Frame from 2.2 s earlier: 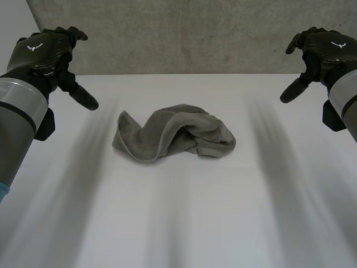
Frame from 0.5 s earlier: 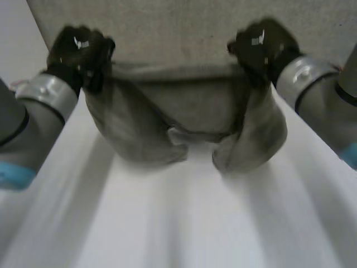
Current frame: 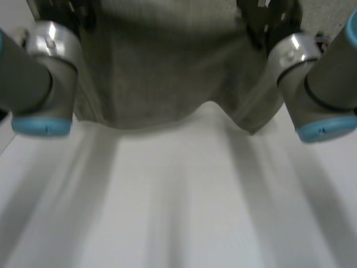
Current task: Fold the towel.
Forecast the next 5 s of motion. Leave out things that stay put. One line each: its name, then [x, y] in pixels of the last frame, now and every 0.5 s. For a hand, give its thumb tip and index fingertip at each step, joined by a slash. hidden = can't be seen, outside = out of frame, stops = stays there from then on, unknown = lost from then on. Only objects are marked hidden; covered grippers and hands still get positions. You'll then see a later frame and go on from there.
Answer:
gray towel: [176, 68] [176, 145] [173, 108] [169, 70] [170, 78] [177, 142] [179, 146] [178, 149] [178, 151] stops
left robot hand: [89, 28]/[94, 12] [91, 181]/[109, 154] [86, 135]/[101, 110] [81, 89]/[93, 66] [81, 97]/[92, 75] [85, 171]/[99, 146] [84, 177]/[99, 151] [78, 178]/[93, 146] [73, 184]/[91, 147] [77, 202]/[100, 168] [78, 208]/[101, 176]
right robot hand: [257, 47]/[241, 21] [259, 185]/[233, 151] [257, 144]/[235, 114] [255, 103]/[236, 78] [256, 114]/[236, 88] [265, 183]/[238, 148] [271, 174]/[250, 144] [285, 170]/[269, 145] [299, 168]/[286, 146] [298, 172]/[285, 149] [297, 173]/[284, 150]

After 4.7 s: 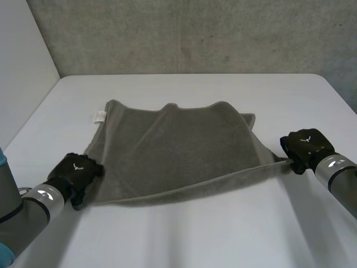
gray towel: [179, 152] [179, 153] [181, 152] [182, 140] [178, 113] [170, 63] [179, 122] [184, 140] [186, 137] [187, 141] [187, 142]
left robot hand: [77, 207]/[102, 173] [78, 208]/[101, 178] [81, 191]/[95, 166] [65, 157]/[81, 129] [35, 95]/[51, 66] outside [81, 136]/[93, 110] [60, 133]/[78, 104] [93, 125]/[103, 104] [90, 123]/[102, 78] [85, 156]/[99, 100]
right robot hand: [298, 172]/[285, 150] [297, 174]/[283, 151] [296, 176]/[282, 152] [313, 142]/[299, 118] [335, 91]/[315, 66] outside [284, 129]/[265, 108] [329, 114]/[308, 92] [289, 114]/[276, 97] [290, 104]/[277, 71] [293, 156]/[279, 126]

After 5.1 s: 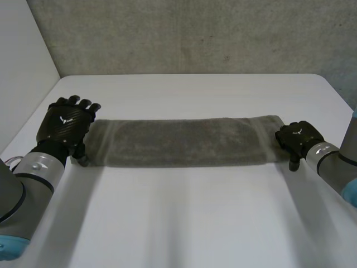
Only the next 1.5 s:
gray towel: [187, 142] [236, 147] [212, 149] [203, 150]
left robot hand: [85, 164]/[99, 107] [86, 164]/[99, 107] [86, 157]/[98, 101] [107, 155]/[122, 99]
right robot hand: [293, 169]/[279, 141] outside [166, 162]/[151, 137] [226, 166]/[207, 135]

